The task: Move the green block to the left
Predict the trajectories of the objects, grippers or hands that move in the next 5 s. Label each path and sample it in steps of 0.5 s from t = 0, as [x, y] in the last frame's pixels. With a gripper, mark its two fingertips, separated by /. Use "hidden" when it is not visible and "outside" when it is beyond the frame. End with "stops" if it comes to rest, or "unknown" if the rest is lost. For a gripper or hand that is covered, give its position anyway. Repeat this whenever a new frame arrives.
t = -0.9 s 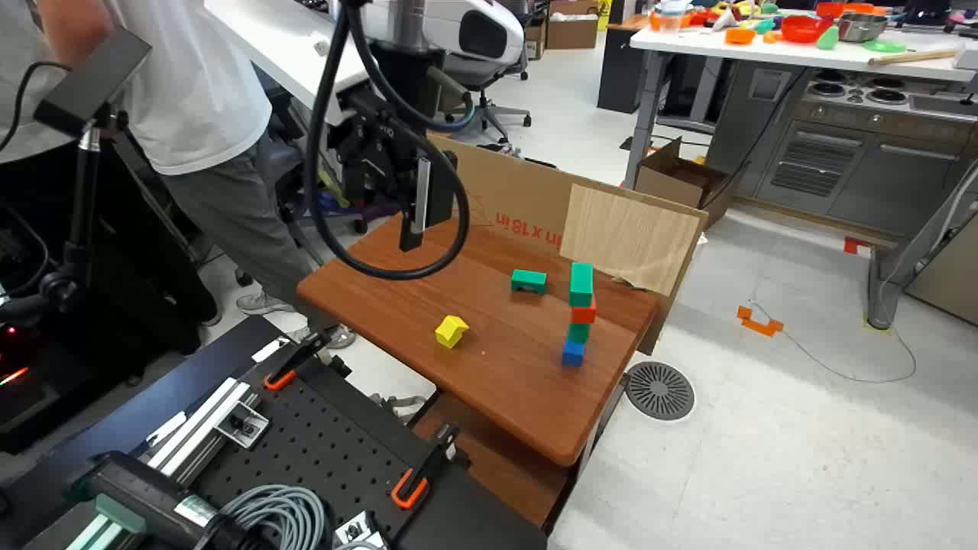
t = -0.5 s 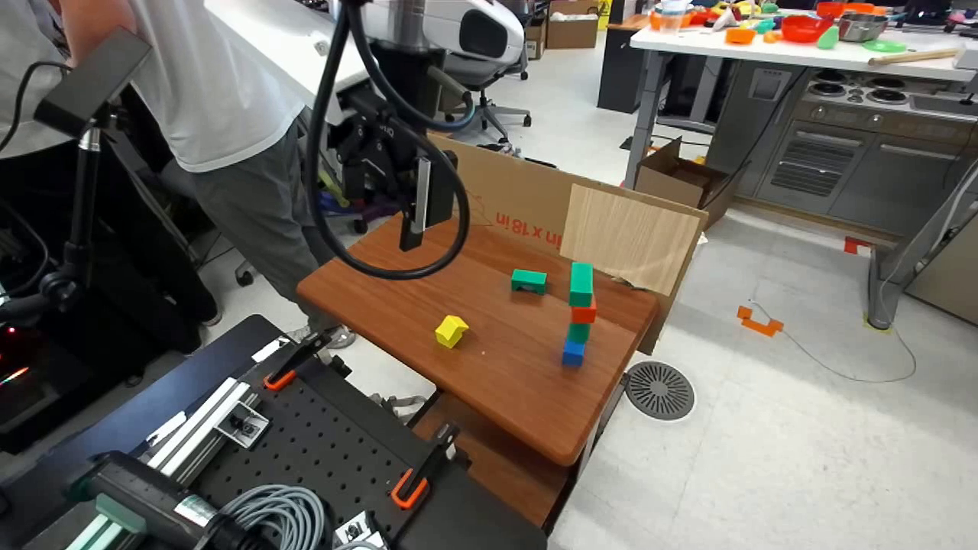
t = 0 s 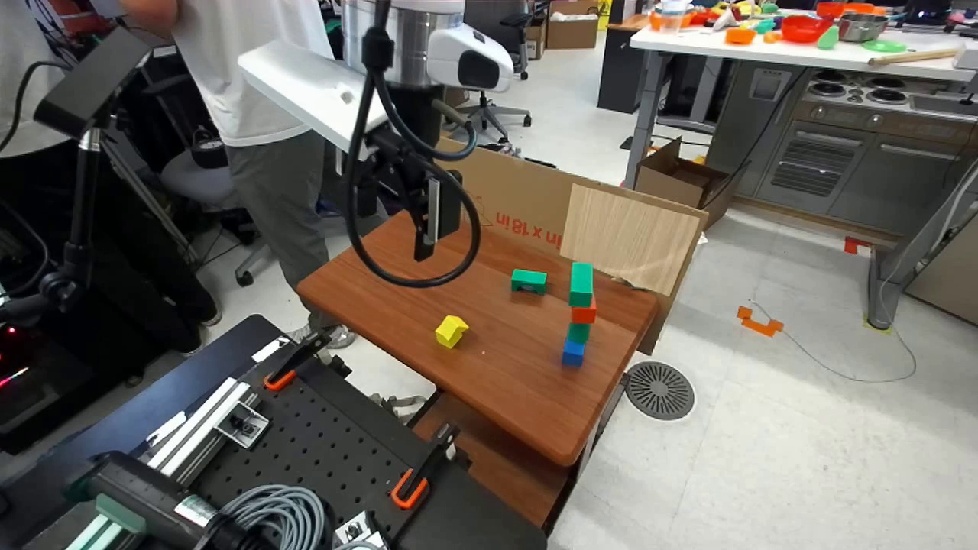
green arch block: [529, 283] [529, 283] [529, 283] [529, 283] [529, 283] [529, 283] [530, 283] [532, 277] [533, 261] [516, 255] [469, 267]
gripper: [423, 256]/[371, 218] [469, 257]/[419, 232] [504, 261]/[456, 244] [537, 259]/[491, 248] [550, 267]/[504, 256] [555, 274]/[510, 263] [555, 283]/[510, 273] [551, 286]/[519, 279] [555, 273]/[524, 267] [539, 254]/[507, 248] [481, 275]/[451, 267]

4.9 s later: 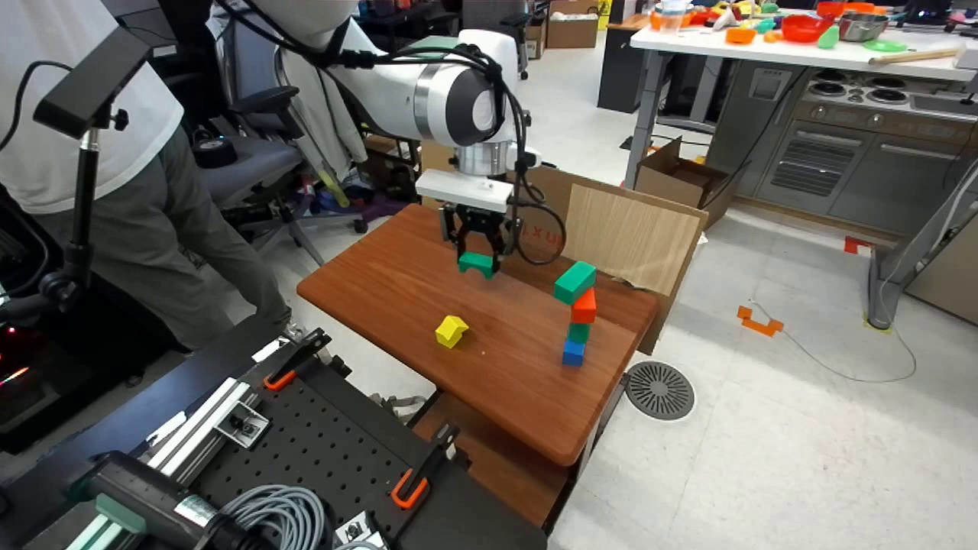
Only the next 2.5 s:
green arch block: [477, 264] [449, 274] [427, 283] stops
gripper: [495, 270]/[465, 262] [455, 282]/[427, 274] [442, 287]/[416, 279] [445, 290]/[413, 275] [457, 285]/[425, 267] [509, 263]/[470, 241]

